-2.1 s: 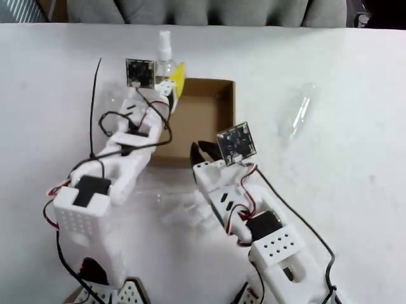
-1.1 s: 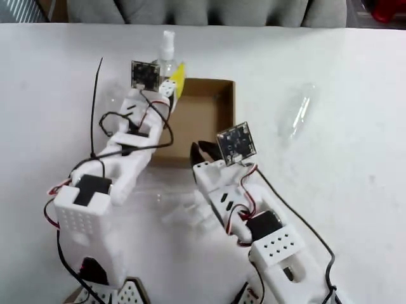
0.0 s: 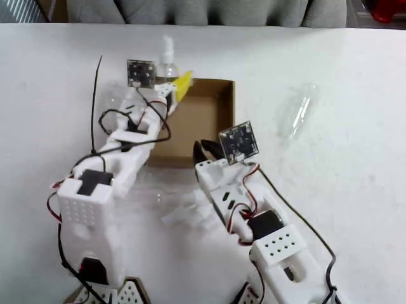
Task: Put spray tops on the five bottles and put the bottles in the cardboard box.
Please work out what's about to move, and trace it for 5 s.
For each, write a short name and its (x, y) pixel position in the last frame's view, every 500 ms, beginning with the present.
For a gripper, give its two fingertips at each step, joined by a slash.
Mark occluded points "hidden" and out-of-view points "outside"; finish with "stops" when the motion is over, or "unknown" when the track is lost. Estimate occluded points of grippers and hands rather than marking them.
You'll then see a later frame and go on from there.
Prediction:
clear bottle with spray top: (166, 74) (163, 87) stops
left gripper: (154, 64)/(192, 71) (153, 64)/(192, 72) (152, 66)/(191, 72) (150, 70)/(190, 74) (146, 76)/(188, 80) (141, 82)/(185, 85) (134, 91)/(180, 95) (124, 104)/(171, 108) (112, 100)/(157, 104) (100, 96)/(143, 100) (97, 98)/(134, 100)
right gripper: (196, 141)/(202, 140) (197, 141)/(203, 139) (197, 141)/(203, 139) (197, 141)/(203, 139) (199, 140)/(204, 139) (201, 140)/(206, 138) (205, 138)/(210, 136) (213, 135)/(218, 134) stops

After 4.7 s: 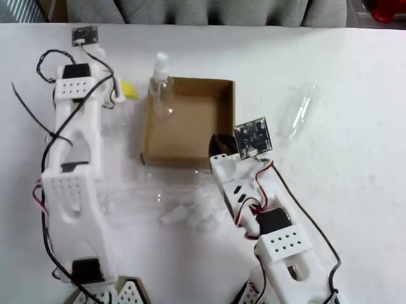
clear plastic bottle: (114, 110) (115, 109) (114, 105) (109, 92) (111, 116) (106, 137) (94, 139) (93, 138) (93, 138) (101, 130) (126, 125)
white spray top: (177, 215) (177, 215) (177, 215) (177, 215) (175, 218) (174, 220) hidden hidden hidden hidden (256, 122)
white spray top: (202, 198) (202, 198) (202, 198) (202, 198) hidden hidden (198, 199) hidden hidden (192, 199) (193, 198)
white spray top: (200, 213) (200, 213) (200, 213) (200, 213) (200, 215) (200, 215) hidden hidden hidden (214, 242) (214, 242)
white spray top: (212, 222) (212, 222) (212, 222) (212, 222) (213, 223) (214, 224) hidden hidden hidden (227, 255) (227, 255)
left gripper: (95, 95)/(137, 99) (99, 99)/(131, 101) (100, 101)/(126, 102) (95, 95)/(123, 96) (98, 123)/(128, 125) (93, 143)/(124, 144) (81, 140)/(110, 140) (80, 139)/(110, 139) (80, 139)/(110, 139) (85, 130)/(118, 131) (112, 120)/(147, 126)
right gripper: (213, 135)/(218, 134) (213, 135)/(218, 134) (213, 136)/(219, 135) (215, 140)/(220, 139) (203, 172)/(210, 168) (192, 207)/(198, 197) (186, 226)/(188, 210) (177, 227)/(177, 209) (174, 224)/(173, 210) (192, 188)/(197, 178) (229, 142)/(245, 135)

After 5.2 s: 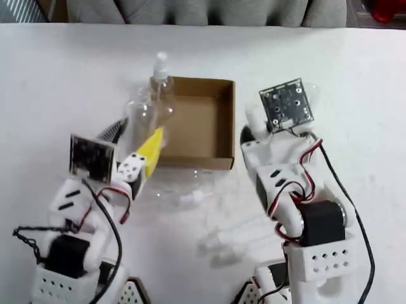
clear plastic bottle: (138, 125) (142, 120) (144, 125) (153, 132) (157, 134) stops
white spray top: (256, 122) (277, 38) (241, 18) (175, 12) (153, 10) (158, 10) (163, 15) (161, 36) (154, 70) (154, 89) (155, 93)
white spray top: (193, 198) (193, 198) (192, 200) (192, 211) (192, 216) stops
left gripper: (128, 118)/(162, 127) (131, 111)/(164, 115) (130, 115)/(165, 121) (136, 122)/(173, 129) (138, 125)/(176, 131) stops
right gripper: (246, 127)/(266, 122) (261, 37)/(285, 41) (213, 18)/(255, 18) (153, 9)/(189, 6) (133, 5)/(166, 1) (140, 5)/(171, 1) (147, 13)/(174, 11) (146, 39)/(171, 36) (140, 73)/(165, 68) (139, 95)/(170, 84) (148, 92)/(180, 78)

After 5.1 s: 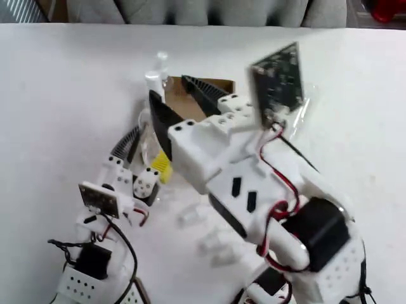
clear plastic bottle: (157, 135) (154, 133) (155, 134) (154, 134) (153, 136) (145, 144) (131, 148) (112, 147) (111, 152) (112, 157) (116, 158)
white spray top: (155, 92) (148, 91) (151, 99) (151, 99) (150, 100) (145, 105) (133, 105) (112, 102) (109, 110) (107, 118) (113, 121)
left gripper: (140, 125)/(178, 133) (136, 123)/(175, 128) (136, 125)/(176, 129) (135, 124)/(175, 128) (134, 126)/(173, 130) (130, 135)/(166, 140) (118, 140)/(152, 145) (99, 142)/(133, 144) (97, 149)/(128, 151) (97, 156)/(125, 157) (100, 155)/(129, 157)
right gripper: (151, 91)/(183, 76) (161, 42)/(171, 41) (154, 61)/(162, 60) (180, 66)/(189, 65) (211, 82)/(221, 80) (266, 138)/(275, 136) (303, 180)/(311, 179) (312, 200)/(320, 200) (310, 201)/(318, 201) stops

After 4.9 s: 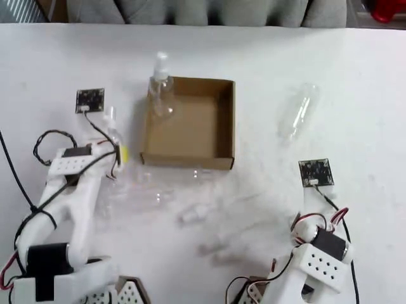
clear plastic bottle: (114, 157) (123, 163) (121, 163) (121, 163) (121, 163) (121, 163) (121, 163) (121, 163) (116, 166) (116, 168) (114, 168)
white spray top: (110, 119) (124, 127) (122, 126) (122, 126) (122, 126) (122, 126) (122, 126) (122, 126) (123, 128) hidden (121, 131)
left gripper: (100, 155)/(127, 157) (98, 154)/(140, 158) (95, 153)/(147, 159) (94, 154)/(151, 161) (93, 154)/(154, 161) (94, 153)/(150, 159) (88, 155)/(140, 158) (91, 151)/(140, 155) (103, 147)/(136, 154) (105, 148)/(139, 160) (99, 152)/(135, 166)

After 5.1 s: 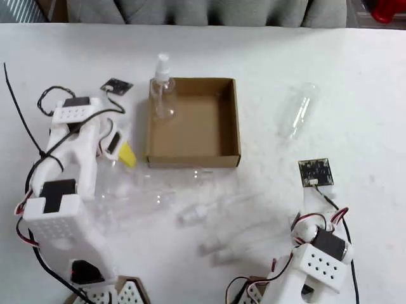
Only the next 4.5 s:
clear plastic bottle: (113, 168) (105, 156) (101, 147) (99, 139) (105, 136) (111, 134) (125, 134) (149, 141) (158, 146) (166, 145)
white spray top: (121, 131) (122, 123) (112, 106) (103, 92) (103, 88) (102, 84) (111, 93) (137, 107) (149, 113) (149, 110)
left gripper: (97, 153)/(134, 167) (98, 146)/(123, 159) (92, 134)/(120, 142) (87, 124)/(119, 127) (90, 115)/(127, 117) (92, 106)/(135, 108) (102, 106)/(149, 109) (127, 114)/(173, 120) (138, 122)/(180, 127) (142, 123)/(185, 123)
right gripper: (308, 202)/(315, 202) (308, 202)/(315, 202) (308, 202)/(315, 202) (308, 202)/(315, 202) (308, 202)/(315, 202) (308, 202)/(315, 202) (308, 202)/(315, 202) (309, 200)/(317, 200) (308, 186)/(315, 186) (263, 156)/(272, 155)

